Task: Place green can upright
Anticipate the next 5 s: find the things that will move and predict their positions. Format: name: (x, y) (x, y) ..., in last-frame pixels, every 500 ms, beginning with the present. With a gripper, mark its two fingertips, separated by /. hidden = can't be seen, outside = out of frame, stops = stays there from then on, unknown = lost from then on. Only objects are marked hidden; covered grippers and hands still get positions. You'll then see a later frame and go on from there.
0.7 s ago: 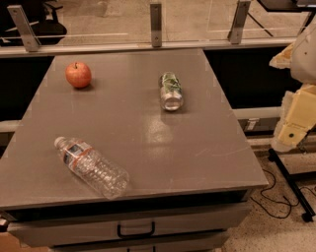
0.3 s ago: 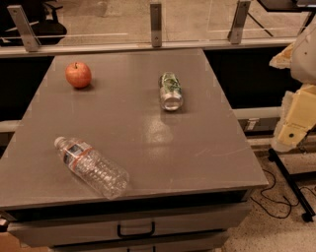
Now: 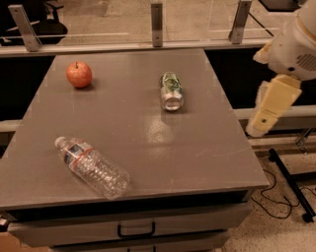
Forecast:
green can: (171, 92) (171, 92) (171, 92) (171, 92) (171, 92) (171, 92) (172, 92) (174, 90) (178, 84) (173, 72) (165, 67)
robot gripper: (253, 133)/(255, 58) (205, 102)/(221, 47) (175, 87)/(208, 47) (157, 82)/(204, 54) (147, 83)/(201, 62) (151, 85)/(194, 70) (155, 88)/(187, 77) (159, 88)/(184, 80) (163, 81)/(187, 72) (157, 67)/(177, 58) (151, 59)/(166, 49)

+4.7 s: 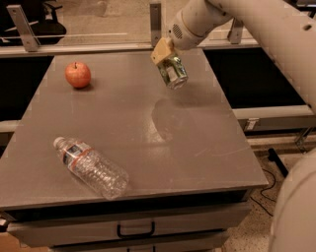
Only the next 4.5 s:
green can: (170, 69) (163, 65) (155, 62) (149, 62) (153, 69) (157, 75) (162, 78) (164, 81) stops
robot gripper: (155, 62)/(172, 53) (149, 58)/(163, 48) (143, 54)/(154, 42) (139, 55)/(148, 40) (143, 67)/(150, 47) (149, 76)/(154, 53) (154, 80)/(159, 57) (165, 84)/(170, 56) (184, 90)/(192, 46) (197, 94)/(206, 39)

